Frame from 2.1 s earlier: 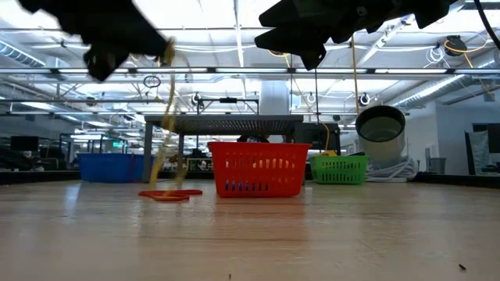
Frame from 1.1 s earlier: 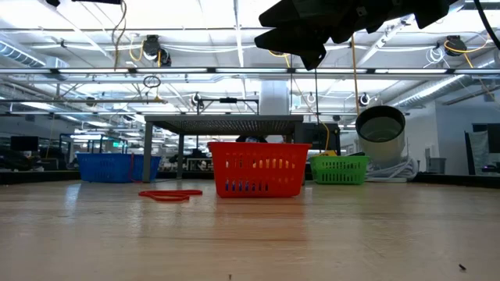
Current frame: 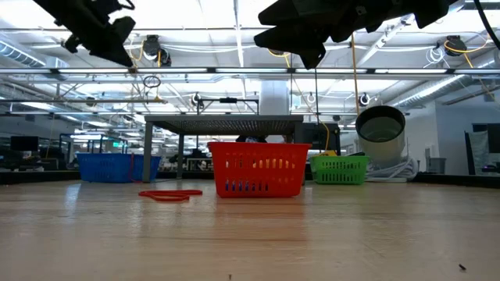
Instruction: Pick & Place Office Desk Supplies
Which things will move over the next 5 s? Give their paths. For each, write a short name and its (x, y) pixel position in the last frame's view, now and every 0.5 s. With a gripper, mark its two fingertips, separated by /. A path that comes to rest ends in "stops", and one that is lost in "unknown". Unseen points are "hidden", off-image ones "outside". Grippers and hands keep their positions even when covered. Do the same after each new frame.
yellow rubber band: (136, 101) (133, 121) hidden hidden hidden hidden hidden hidden hidden hidden hidden
red rubber band: (170, 195) (170, 195) (170, 195) (170, 195) (170, 195) (170, 195) (170, 195) (181, 193) (187, 190) (186, 176) (179, 121)
robot's left gripper: (133, 65)/(133, 65) (132, 83)/(137, 84) (138, 95)/(146, 90) (123, 117)/(115, 101) (105, 136)/(92, 122) (118, 159)/(101, 152) (136, 176)/(122, 173) (154, 199)/(141, 202) (163, 216)/(149, 219) (156, 218)/(155, 218) (185, 73)/(185, 72)
robot's right gripper: (258, 28)/(256, 47) (259, 29)/(256, 47) (259, 29)/(256, 48) (262, 38)/(259, 55) (276, 64)/(271, 79) (276, 76)/(276, 91) (270, 68)/(270, 83) (269, 68)/(270, 83) (269, 67)/(269, 82) (267, 64)/(269, 81) (263, 58)/(264, 72)

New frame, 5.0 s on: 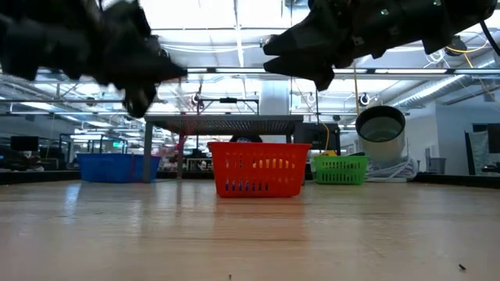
red rubber band: (179, 121) (138, 87) (127, 117) (119, 140) hidden hidden hidden hidden hidden hidden hidden
red rubber band: (134, 169) (134, 169) (134, 169) (134, 169) (134, 169) (134, 169) (134, 169) (132, 168) (132, 161) (134, 147) (137, 134)
robot's left gripper: (185, 73)/(185, 72) (146, 49)/(146, 49) (125, 93)/(126, 93) (118, 113)/(120, 113) (128, 119)/(131, 120) (125, 146)/(131, 147) (135, 161)/(140, 161) (133, 167)/(133, 167) (139, 152)/(139, 152) (140, 132)/(141, 132) (140, 108)/(140, 108)
robot's right gripper: (263, 58)/(264, 72) (260, 81)/(262, 89) (258, 91)/(263, 96) (258, 92)/(264, 96) (260, 93)/(265, 98) (260, 97)/(263, 103) stops

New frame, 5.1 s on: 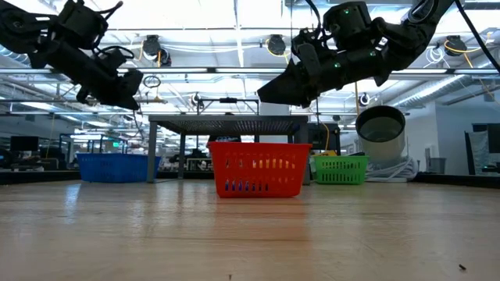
red rubber band: (137, 131) (131, 138) (130, 143) hidden hidden hidden hidden hidden hidden hidden hidden
robot's left gripper: (140, 107)/(140, 107) (135, 115)/(136, 115) (137, 118)/(142, 116) (124, 136)/(135, 132) (131, 136)/(140, 129) (152, 82)/(148, 64) outside outside (183, 30)/(174, 9) (215, 74)/(207, 54) (213, 48)/(205, 26)
robot's right gripper: (259, 96)/(262, 101) (259, 95)/(262, 101) (259, 95)/(261, 101) (259, 92)/(260, 99) (262, 28)/(255, 39) outside outside (279, 10)/(274, 23) (319, 61)/(309, 73) (314, 83)/(307, 90) (355, 111)/(353, 109)

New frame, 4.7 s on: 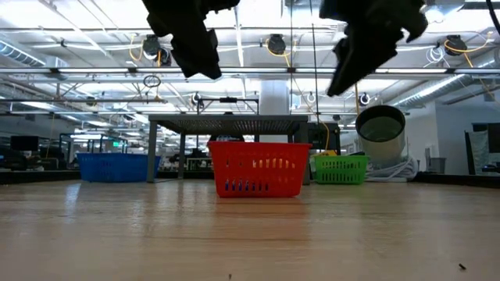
green plastic basket: (339, 169) (339, 169) (339, 169) (339, 169) (339, 169) (339, 169) (343, 169) (344, 169) (347, 169) (333, 143) (319, 118)
robot's left gripper: (216, 74)/(209, 53) (208, 35)/(200, 13) (196, 29)/(188, 11) (195, 28)/(188, 9) (196, 29)/(189, 10) (195, 30)/(187, 12) (195, 30)/(187, 12) (195, 30)/(188, 11) (195, 30)/(188, 11) (200, 35)/(195, 21) (201, 36)/(197, 21)
robot's right gripper: (335, 97)/(330, 99) (345, 120)/(343, 118) (349, 148)/(347, 147) (367, 174)/(365, 171) (339, 159)/(337, 157) (344, 161)/(343, 158) (357, 172)/(356, 171) (358, 175)/(358, 174) (352, 171)/(352, 171) (336, 120)/(336, 120) (332, 91)/(332, 91)

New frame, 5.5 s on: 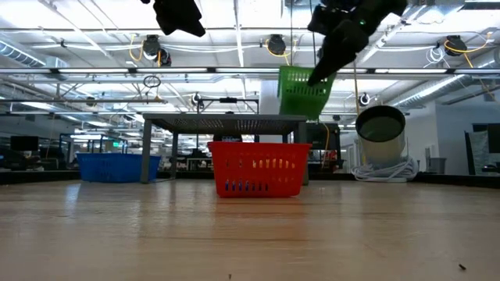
green plastic basket: (305, 93) (292, 99) (287, 98) (285, 96) (282, 95) (280, 96) (279, 100) stops
robot's right gripper: (311, 85)/(311, 85) (297, 99)/(297, 99) (294, 97)/(294, 97) (290, 93)/(290, 93) (286, 90)/(286, 90) (284, 88)/(284, 89) (282, 87)/(282, 88) (281, 91)/(281, 93) (284, 99)/(284, 99) (280, 96)/(280, 96) (280, 96)/(280, 96)

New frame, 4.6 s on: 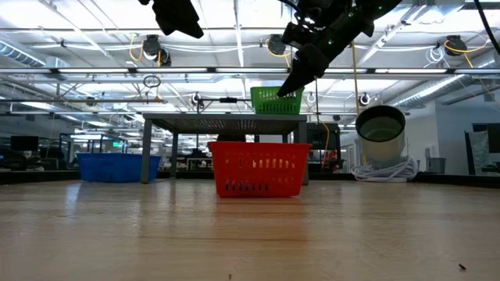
robot's left gripper: (201, 36)/(197, 22) (201, 36)/(197, 22) (201, 36)/(197, 22) (209, 28)/(206, 12) (173, 38)/(168, 25) (93, 67)/(88, 66) (102, 123)/(98, 122) (100, 144)/(93, 143) (93, 149)/(86, 148) (90, 158)/(82, 157) (90, 165)/(82, 164)
robot's right gripper: (280, 96)/(280, 96) (281, 97)/(281, 97) (278, 93)/(278, 94) (278, 56)/(278, 60) (282, 5)/(274, 15) (273, 35)/(266, 43) (275, 59)/(268, 63) (275, 61)/(268, 65) stops

